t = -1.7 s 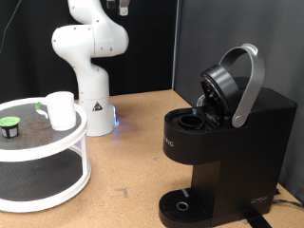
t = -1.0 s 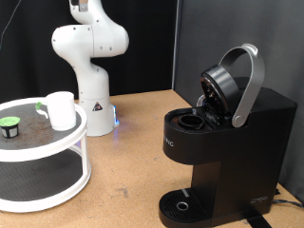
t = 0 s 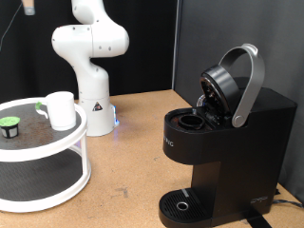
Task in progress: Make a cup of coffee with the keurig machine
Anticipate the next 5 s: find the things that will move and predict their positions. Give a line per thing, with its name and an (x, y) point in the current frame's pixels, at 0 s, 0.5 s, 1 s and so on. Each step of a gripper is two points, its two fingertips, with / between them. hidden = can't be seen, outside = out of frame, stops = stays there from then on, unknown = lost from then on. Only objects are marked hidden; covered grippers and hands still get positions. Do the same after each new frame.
white robot gripper: (29, 14)/(31, 10) (20, 15)/(27, 13) (14, 18)/(24, 18) (20, 25)/(25, 25) (22, 28)/(12, 27) (28, 29)/(8, 34) (17, 35)/(5, 40) (7, 42)/(2, 46) (0, 46)/(0, 49) outside (9, 89)/(0, 89)

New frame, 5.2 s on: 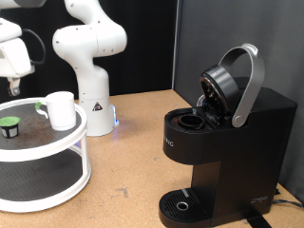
green-topped coffee pod: (9, 127) (9, 127) (9, 127) (9, 127) (9, 127) (9, 127) (7, 124) (5, 122) (7, 111) (11, 104) (18, 98)
white robot gripper: (14, 95)/(0, 94) (16, 103)/(0, 101) (15, 109)/(0, 107) (19, 117)/(0, 116) (22, 121)/(0, 120) (22, 122)/(0, 122) (18, 120)/(0, 120) (14, 119)/(0, 119) (14, 105)/(3, 107) (15, 98)/(6, 99) (21, 91)/(12, 92)

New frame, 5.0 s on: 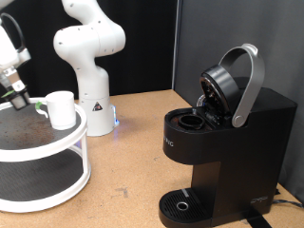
green-topped coffee pod: (18, 98) (51, 76) (66, 75) (83, 67) (100, 63) (128, 60) (164, 51) (183, 46) (181, 68) (179, 91) (183, 104)
white robot gripper: (21, 91)/(12, 92) (52, 69)/(45, 71) (66, 66)/(58, 70) (83, 62)/(77, 61) (101, 61)/(95, 57) (132, 59)/(122, 54) (171, 48)/(157, 42) (193, 43)/(176, 37) (191, 68)/(174, 59) (188, 93)/(174, 83) (193, 107)/(178, 95)

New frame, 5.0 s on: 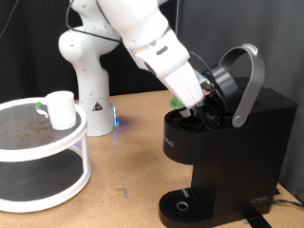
green-topped coffee pod: (183, 104) (188, 108) (189, 114) (190, 118) (190, 118) (190, 118) (190, 118) (191, 121) stops
white robot gripper: (193, 107)/(178, 95) (199, 111)/(183, 99) (200, 117)/(184, 105) (201, 122)/(186, 109) (203, 119)/(185, 105) (204, 116)/(184, 102) (206, 113)/(182, 98) (208, 117)/(186, 102) (209, 108)/(187, 95) (202, 102)/(182, 89) (188, 70)/(168, 60)

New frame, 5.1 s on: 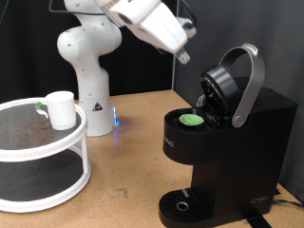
black Keurig lid with silver handle: (232, 85) (232, 85) (232, 85) (232, 85) (232, 85) (232, 85) (232, 85) (232, 85) (232, 85) (228, 85) (223, 87)
white robot gripper: (185, 62)/(164, 53) (170, 37)/(151, 31) (201, 25)/(178, 22) (226, 18)/(200, 16) (248, 21)/(222, 19) (272, 27)/(247, 25) (296, 34)/(271, 30) (282, 43)/(262, 39) (268, 53)/(252, 47) (257, 52)/(245, 48) (242, 54)/(233, 50)

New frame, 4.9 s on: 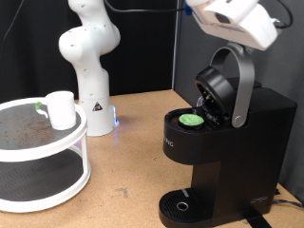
black Keurig lid with silver handle: (226, 85) (212, 93) (205, 108) (204, 111) stops
white robot gripper: (248, 52)/(238, 48) (217, 61)/(210, 57) (189, 100)/(183, 95) (190, 106)/(185, 102) (191, 104)/(186, 100) (188, 101)/(183, 98) (185, 98)/(181, 95) (183, 96)/(178, 93) (180, 93)/(176, 90) (170, 83)/(166, 80) (155, 71)/(152, 69)

